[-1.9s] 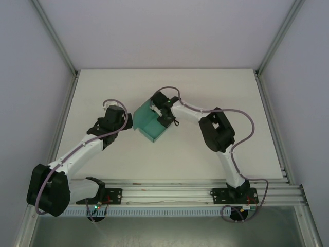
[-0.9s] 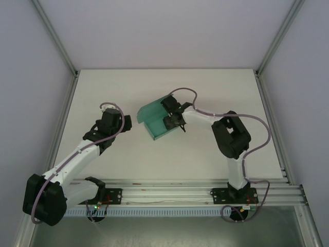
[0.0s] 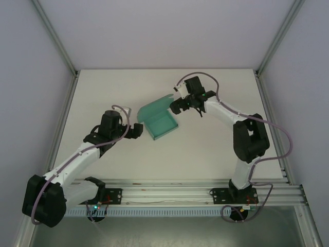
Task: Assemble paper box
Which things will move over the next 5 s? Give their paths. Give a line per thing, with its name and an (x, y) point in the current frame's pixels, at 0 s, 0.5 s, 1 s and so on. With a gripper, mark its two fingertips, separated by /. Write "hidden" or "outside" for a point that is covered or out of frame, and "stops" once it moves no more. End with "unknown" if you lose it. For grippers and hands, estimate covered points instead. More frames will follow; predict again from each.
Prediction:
green paper box: (159, 118) (159, 118) (162, 120) (164, 122) (165, 123) (165, 121) (167, 120) (169, 120) stops
robot's left gripper: (123, 119)/(140, 124) (141, 112)/(143, 113) (149, 111)/(149, 112) (148, 109)/(152, 117) (129, 104)/(145, 113) (121, 111)/(138, 116) (117, 111)/(136, 115) (115, 109)/(133, 113) (121, 109)/(138, 114) (129, 110)/(146, 116) (131, 112)/(147, 118)
robot's right gripper: (171, 108)/(182, 95) (175, 113)/(186, 100) (180, 115)/(192, 103) (180, 125)/(193, 120) (171, 130)/(181, 126) (173, 126)/(175, 126) (174, 125)/(175, 125) (177, 127)/(178, 126) (172, 125)/(185, 120) (173, 126)/(186, 122) (178, 126)/(179, 126)

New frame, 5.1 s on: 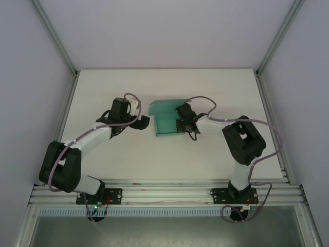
green paper box: (169, 117) (174, 114) (174, 113) (173, 116) (171, 119) (171, 119) (171, 116) (170, 112) (170, 107) stops
robot's left gripper: (132, 112)/(147, 118) (132, 111)/(147, 117) (131, 111)/(147, 117) (130, 110)/(146, 116) (130, 112)/(146, 118) (129, 115)/(145, 121) (124, 113)/(141, 118) (129, 101)/(145, 107) (143, 85)/(157, 96) (156, 94)/(157, 95) (157, 97)/(157, 97)
robot's right gripper: (178, 126)/(179, 126) (183, 124)/(184, 124) (182, 125)/(184, 125) (172, 125)/(184, 121) (176, 123)/(187, 119) (179, 129)/(183, 128) (180, 123)/(180, 123) (180, 101)/(181, 101) (176, 113)/(176, 113) (174, 116)/(174, 116) (171, 116)/(172, 116)

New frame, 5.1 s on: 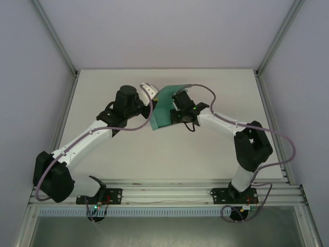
green paper box: (169, 107) (172, 113) (170, 127) (169, 132) (166, 133) (166, 132) (166, 124) (166, 118) (166, 117) (165, 119) (164, 121)
robot's left gripper: (157, 97)/(157, 97) (158, 103)/(159, 103) (160, 116)/(160, 116) (156, 114)/(163, 123) (147, 112)/(158, 126) (148, 114)/(152, 120) (149, 113)/(149, 114) (153, 105)/(154, 105) (153, 105)/(154, 105) (154, 113)/(154, 113) (151, 119)/(158, 120)
robot's right gripper: (172, 116)/(172, 116) (171, 114)/(183, 108) (181, 117)/(198, 110) (187, 118)/(205, 112) (181, 121)/(194, 108) (179, 120)/(182, 115) (179, 117)/(179, 117) (175, 112)/(175, 112) (174, 110)/(174, 110) (174, 117)/(174, 117) (175, 119)/(175, 119)

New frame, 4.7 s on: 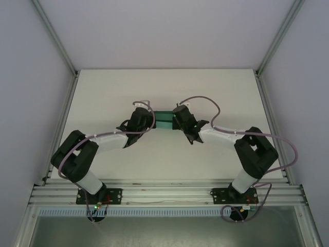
green paper box: (164, 120) (164, 122) (163, 124) (162, 125) (162, 126) (162, 127) (161, 127) (164, 121) (169, 120) (175, 119) (173, 119)
robot's left gripper: (154, 114)/(154, 114) (146, 119)/(161, 120) (138, 106)/(154, 103) (147, 121)/(157, 118) (150, 121)/(156, 119) (150, 120)/(152, 118) (149, 119)/(150, 118) (143, 110)/(156, 110) (159, 106)/(169, 123) (159, 111)/(166, 130) (162, 111)/(169, 129)
robot's right gripper: (174, 118)/(174, 118) (175, 120)/(175, 120) (174, 121)/(174, 121) (175, 131)/(178, 129) (177, 130)/(194, 123) (171, 121)/(185, 120) (164, 122)/(172, 124) (165, 113)/(169, 116) (176, 109)/(179, 115) (179, 110)/(183, 116) (176, 111)/(179, 117)

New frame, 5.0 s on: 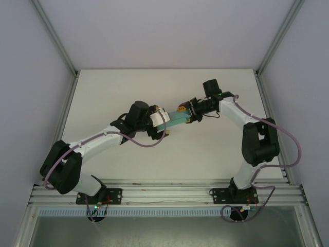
green paper box: (173, 119) (175, 118) (174, 123) (172, 128) (171, 129) (170, 130) stops
robot's left gripper: (163, 111)/(169, 129) (164, 116)/(166, 124) (163, 113)/(166, 121) (162, 125)/(163, 132) (162, 129)/(163, 135) (163, 129)/(164, 135) (162, 129)/(163, 134) (162, 128)/(163, 134) (162, 128)/(163, 133) (158, 114)/(167, 129) (150, 118)/(157, 123)
robot's right gripper: (176, 111)/(179, 117) (176, 111)/(179, 118) (183, 103)/(191, 118) (201, 104)/(217, 104) (184, 118)/(192, 110) (183, 120)/(184, 119) (181, 121)/(181, 121) (179, 119)/(180, 119) (181, 124)/(181, 124) stops

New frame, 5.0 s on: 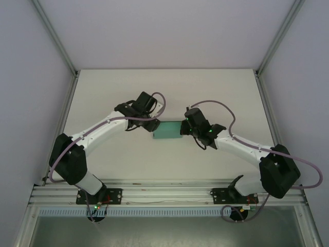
robot's left gripper: (150, 118)/(157, 123) (155, 121)/(155, 121) (154, 123)/(154, 123) (153, 125)/(154, 126) (155, 128)/(155, 128) (155, 126)/(155, 126) (152, 127)/(159, 128) (146, 119)/(157, 118) (155, 124)/(156, 124) (155, 121)/(157, 120) (138, 103)/(155, 103)
robot's right gripper: (180, 124)/(180, 124) (180, 126)/(180, 126) (180, 126)/(180, 126) (179, 128)/(179, 127) (179, 129)/(182, 128) (180, 122)/(191, 119) (181, 124)/(186, 123) (179, 123)/(184, 123) (180, 124)/(182, 123) (180, 124)/(183, 123) (168, 118)/(182, 108)

